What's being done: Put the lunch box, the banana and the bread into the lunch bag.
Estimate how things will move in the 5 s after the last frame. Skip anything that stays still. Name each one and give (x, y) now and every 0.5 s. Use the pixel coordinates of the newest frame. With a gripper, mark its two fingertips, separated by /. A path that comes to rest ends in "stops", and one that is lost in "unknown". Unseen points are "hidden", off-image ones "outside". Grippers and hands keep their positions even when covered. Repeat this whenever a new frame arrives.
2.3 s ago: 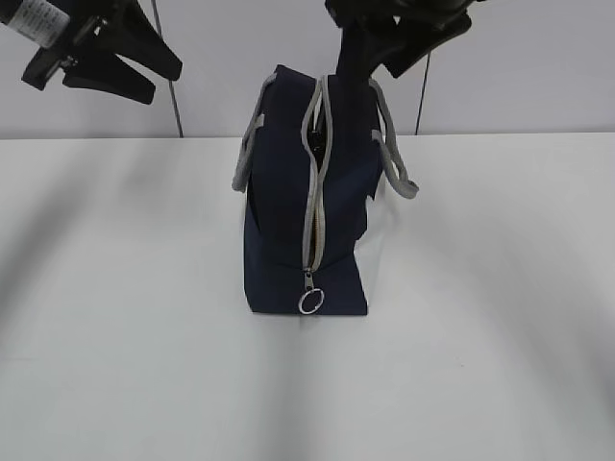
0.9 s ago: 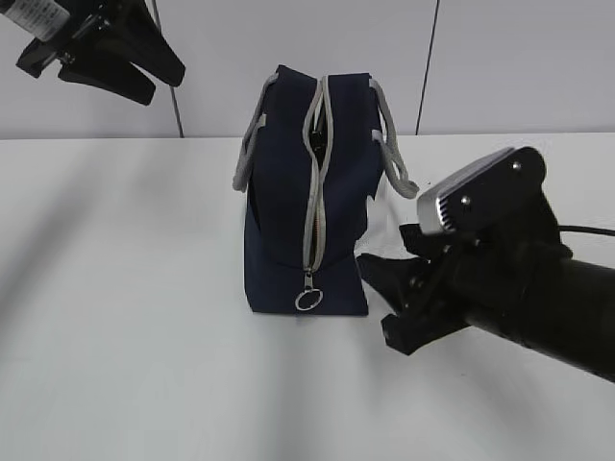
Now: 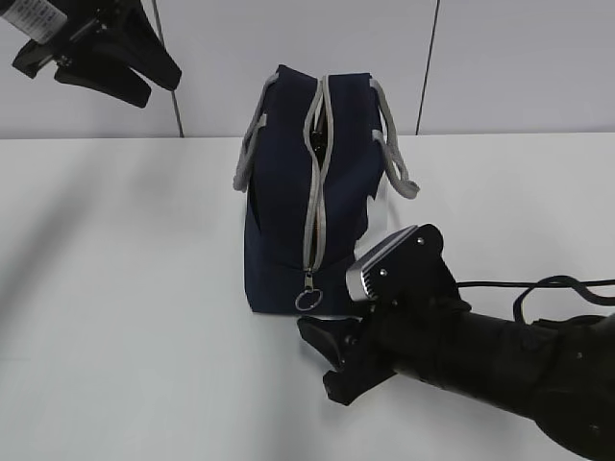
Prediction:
robot's right gripper: (306, 332)/(335, 302) (289, 331)/(318, 304) (280, 323)/(309, 298) (294, 314)/(306, 304) (302, 308)/(302, 308) (305, 305)/(305, 305) (303, 303)/(303, 303) (305, 290)/(305, 290) (310, 275)/(310, 275) (301, 237)/(301, 237) (297, 210)/(297, 210)

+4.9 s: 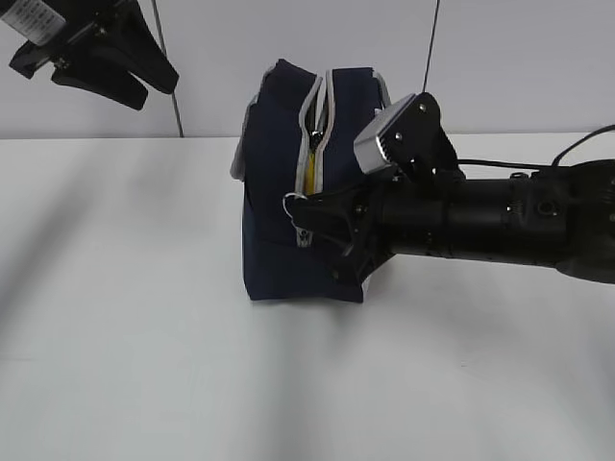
navy lunch bag: (310, 181) (311, 178) (310, 177) (309, 176) (310, 171) (312, 166) (312, 168) stops
robot's left gripper: (148, 100)/(174, 87) (148, 100)/(174, 87) (150, 100)/(175, 86) (150, 99)/(175, 86) (160, 113)/(183, 101) (200, 114)/(222, 104) (186, 113)/(203, 104) (219, 116)/(230, 118) (246, 129)/(261, 135) (254, 142)/(269, 148) (264, 146)/(264, 146)
robot's right gripper: (296, 216)/(296, 216) (300, 184)/(300, 184) (285, 152)/(285, 152) (279, 113)/(279, 113) (307, 89)/(307, 89) (306, 46)/(306, 46) (305, 59)/(305, 59) (304, 69)/(304, 69) stops

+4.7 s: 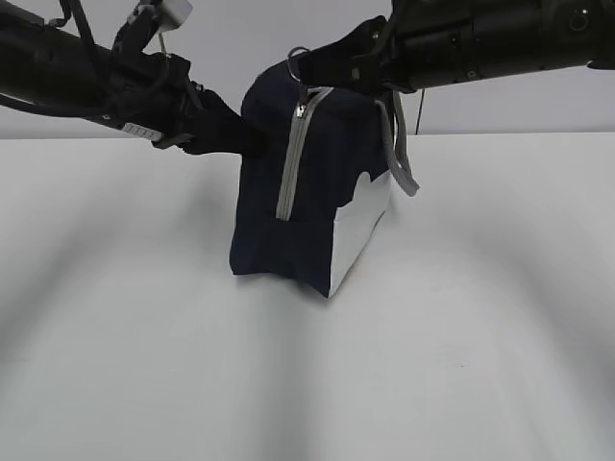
navy lunch bag: (312, 173) (313, 172) (312, 170) (311, 175) (312, 180) (315, 176) (322, 175) (329, 179) (329, 181) (327, 183) (324, 183)
robot's left gripper: (259, 143)/(267, 146) (265, 146)/(266, 146) (268, 147)/(268, 147) (266, 158)/(266, 158) (265, 160)/(265, 160) (266, 151)/(266, 151) (285, 144)/(286, 144) (293, 143)/(294, 143) (295, 147)/(295, 147) (291, 159)/(291, 159) (282, 164)/(282, 164)
robot's right gripper: (303, 70)/(303, 70) (301, 60)/(301, 60) (316, 27)/(316, 27) (310, 27)/(310, 27) (316, 50)/(316, 50) (325, 35)/(325, 35) (338, 47)/(338, 47) (340, 75)/(340, 75) (345, 67)/(345, 67) (352, 57)/(352, 57) (355, 54)/(355, 54)

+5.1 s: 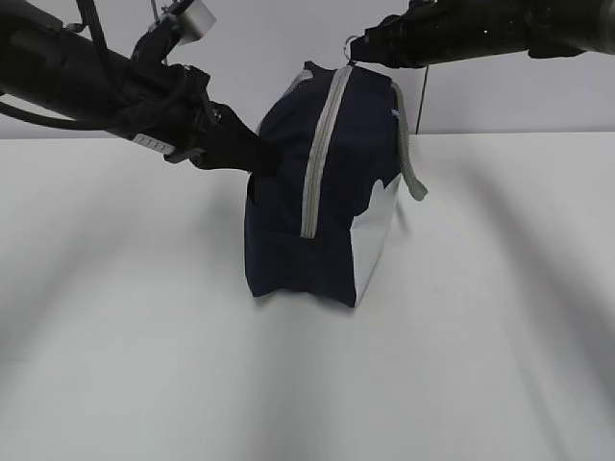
robot's left gripper: (280, 165)/(280, 166) (270, 171)/(270, 171) (263, 177)/(263, 177) (231, 134)/(246, 137) (224, 19)/(255, 7) (281, 58)/(310, 46) (293, 82)/(321, 72) (312, 79)/(315, 78) (312, 56)/(314, 56) (318, 66)/(320, 66) (316, 67)/(318, 67)
robot's right gripper: (356, 52)/(356, 52) (350, 63)/(350, 63) (344, 66)/(344, 66) (338, 59)/(338, 59) (337, 60)/(337, 60) (337, 60)/(337, 60) (337, 60)/(337, 60) (337, 60)/(337, 60) (343, 54)/(343, 54) (340, 73)/(340, 73) (337, 96)/(337, 96)

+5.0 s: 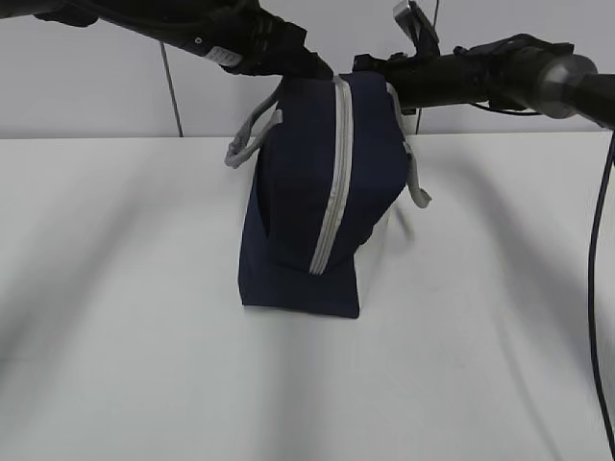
robot's left gripper: (316, 67)/(318, 67) (316, 67)/(318, 67) (298, 55)/(326, 49) (222, 75)/(253, 65) (131, 56)/(168, 48) (22, 78)/(67, 73) outside outside stops
robot's right gripper: (337, 96)/(337, 96) (335, 101)/(335, 101) (330, 61)/(348, 71) (342, 8)/(367, 21) outside (398, 79)/(450, 45) (426, 185)/(474, 155) (455, 190)/(510, 157) outside outside outside

